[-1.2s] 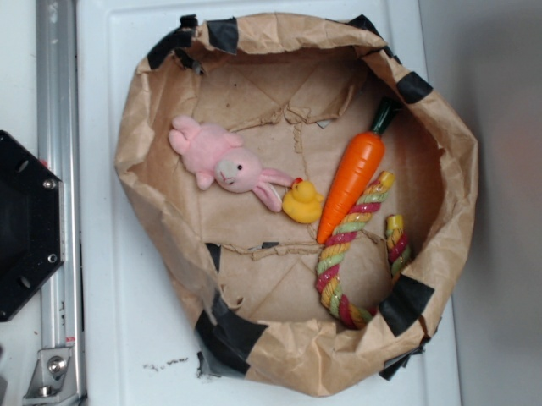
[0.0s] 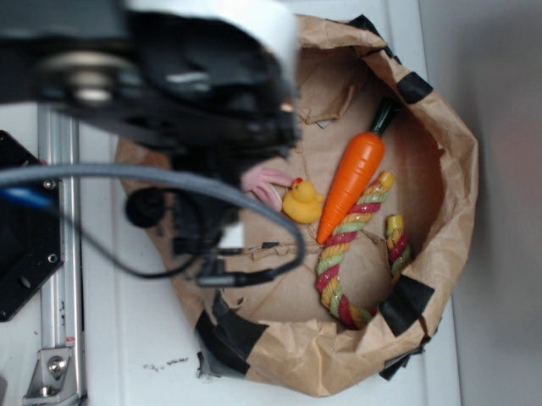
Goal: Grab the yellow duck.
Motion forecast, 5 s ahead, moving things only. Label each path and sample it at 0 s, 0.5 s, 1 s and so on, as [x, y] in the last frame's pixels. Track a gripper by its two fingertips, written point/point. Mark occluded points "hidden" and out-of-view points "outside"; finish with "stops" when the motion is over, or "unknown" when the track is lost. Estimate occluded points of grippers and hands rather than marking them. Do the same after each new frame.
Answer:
pink plush bunny: [225, 160] [225, 160] [225, 160] [225, 160] [225, 160] [225, 160] [225, 160] [225, 160] [225, 162] [223, 169] [222, 173]
black robot gripper: [207, 165]/[254, 167] [267, 169]/[312, 171] [270, 169]/[314, 170] [276, 166]/[320, 168] [274, 160]/[318, 163] [279, 167]/[320, 171] [286, 175]/[324, 179] [293, 180]/[329, 185] [293, 200]/[329, 206] [271, 230]/[306, 239] [267, 246]/[302, 255]

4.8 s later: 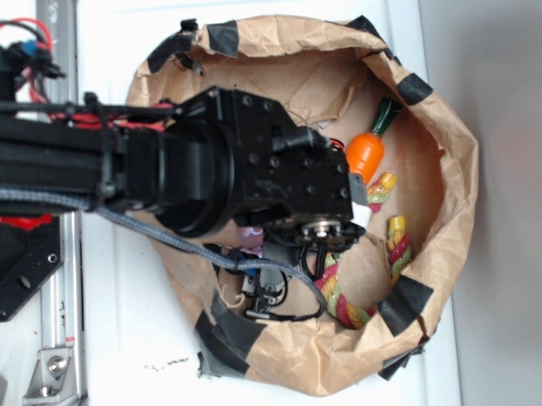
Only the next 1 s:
black robot gripper: [257, 249]/[293, 258] [281, 242]/[316, 250] [280, 239]/[315, 247]

